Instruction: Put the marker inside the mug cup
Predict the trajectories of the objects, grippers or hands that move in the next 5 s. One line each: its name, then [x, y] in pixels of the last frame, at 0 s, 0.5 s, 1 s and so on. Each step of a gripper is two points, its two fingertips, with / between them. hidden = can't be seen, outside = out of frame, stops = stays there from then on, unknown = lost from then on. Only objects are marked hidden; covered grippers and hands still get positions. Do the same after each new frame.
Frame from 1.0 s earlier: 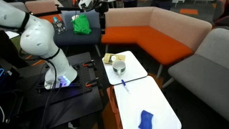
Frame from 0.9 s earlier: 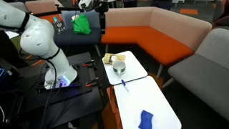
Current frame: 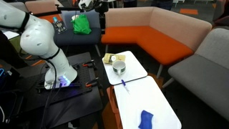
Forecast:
white marker with blue cap: [125, 86] [125, 86] [125, 86] [125, 86] [125, 86] [125, 86] [125, 86] [125, 86] [127, 84] [130, 73] [132, 62]
gripper: [104, 34]/[103, 27] [113, 40]/[116, 33] [121, 54]/[128, 47] [122, 67]/[131, 62] [121, 73]/[131, 69] [119, 81]/[129, 77] [120, 86]/[129, 83] [122, 87]/[127, 86] [126, 85]/[128, 85] [129, 74]/[130, 73] [130, 65]/[130, 64]

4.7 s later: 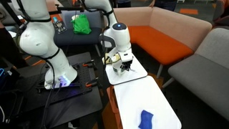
white marker with blue cap: [130, 69] [134, 56] [135, 49] [137, 46] hidden hidden hidden hidden hidden hidden hidden
gripper: [128, 71]/[129, 69] [132, 60]/[132, 58] [135, 51]/[135, 49] [135, 51]/[135, 49] [138, 44]/[137, 43] [132, 55]/[131, 54] [126, 56]/[124, 56] [119, 54]/[117, 54] [121, 57]/[120, 57] [120, 62]/[118, 62] [122, 59]/[115, 59]

